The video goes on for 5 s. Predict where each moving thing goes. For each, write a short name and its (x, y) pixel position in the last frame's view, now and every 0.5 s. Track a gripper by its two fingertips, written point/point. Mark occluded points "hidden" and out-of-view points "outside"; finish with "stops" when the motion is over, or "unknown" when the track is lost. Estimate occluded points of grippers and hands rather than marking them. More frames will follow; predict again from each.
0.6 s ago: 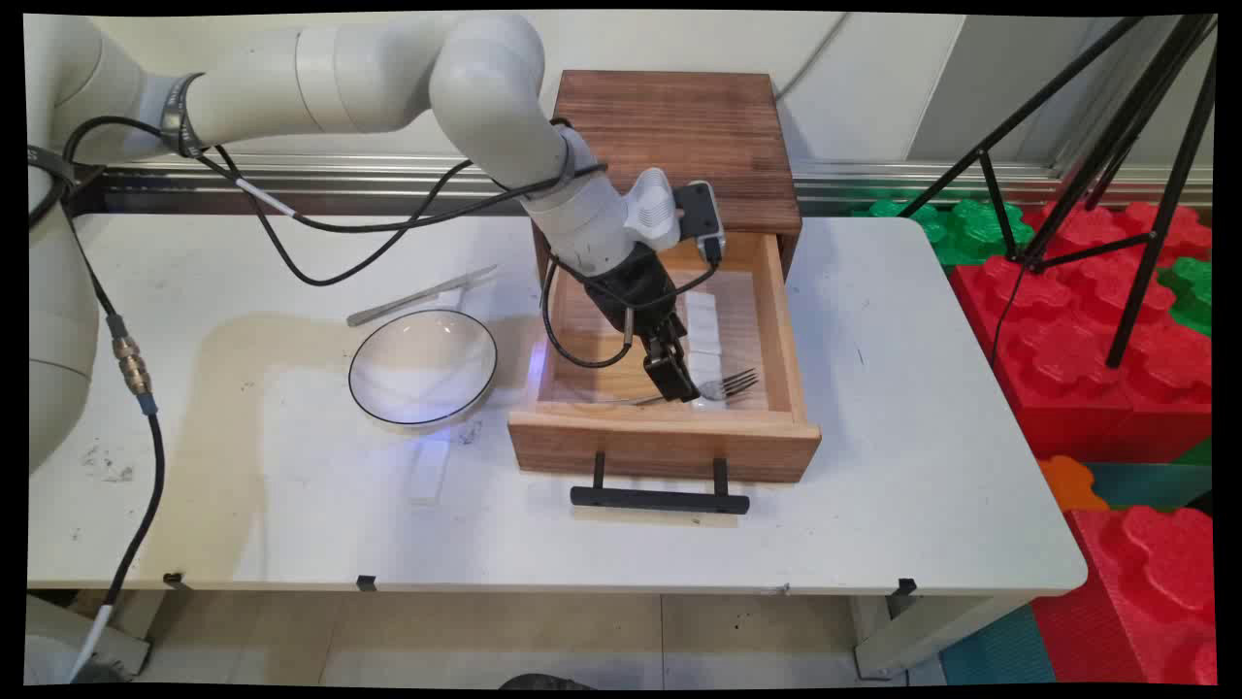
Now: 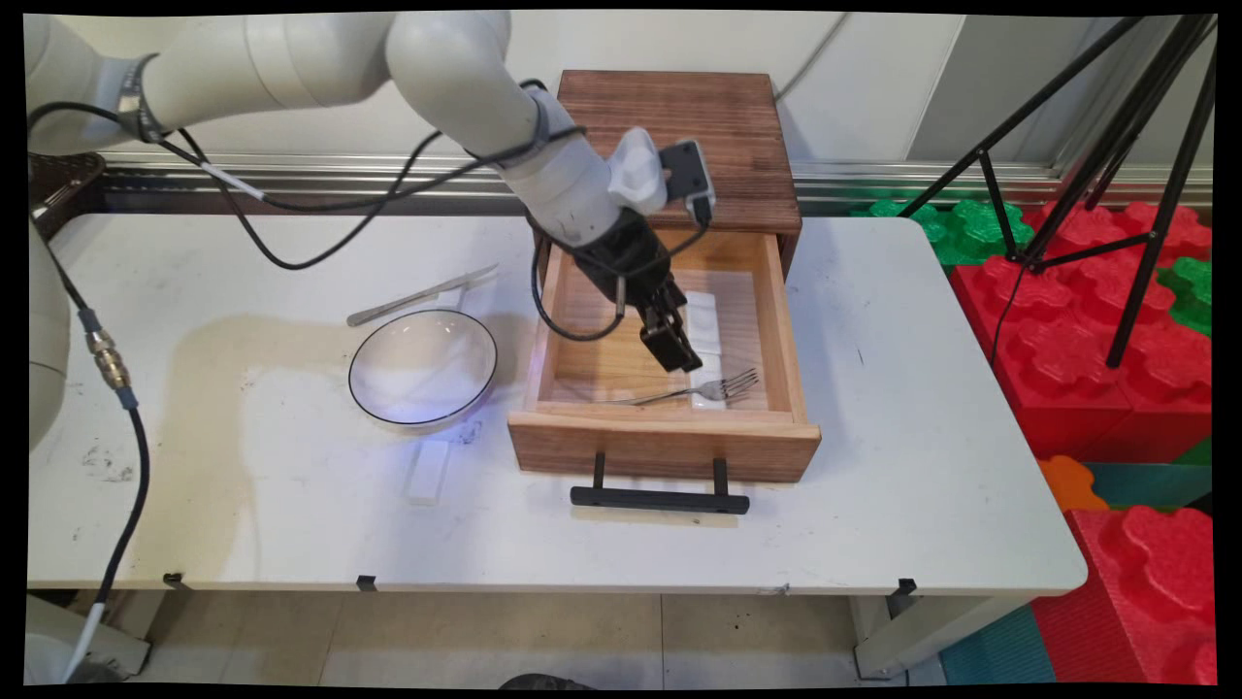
black robot gripper: (689, 371)/(699, 361) (622, 326)/(631, 316) (555, 282)/(563, 271) (481, 255)/(490, 244) (409, 243)/(419, 233) (386, 246)/(396, 237) (387, 263)/(397, 255) (396, 282)/(404, 274) (406, 294)/(412, 286) (411, 301)/(416, 292) (416, 304)/(420, 295)

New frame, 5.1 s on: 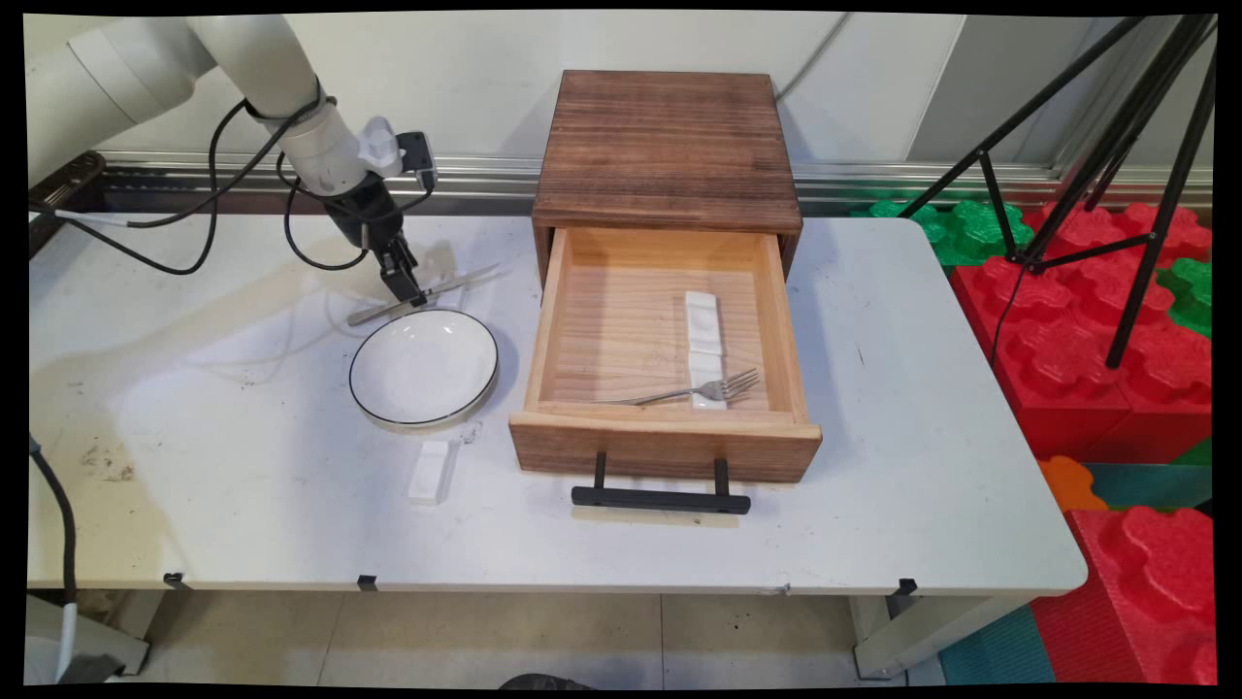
silver table knife: (421, 295) (417, 290) (408, 269) (398, 247) (419, 204) (473, 175) (554, 173) (621, 183) (661, 201) (679, 240) (688, 285)
black robot gripper: (417, 305)/(421, 295) (417, 299)/(421, 290) (408, 280)/(413, 270) (398, 259)/(403, 249) (418, 217)/(424, 206) (470, 191)/(476, 179) (548, 191)/(554, 179) (611, 200)/(617, 188) (653, 217)/(657, 205) (671, 256)/(676, 245) (678, 300)/(684, 290)

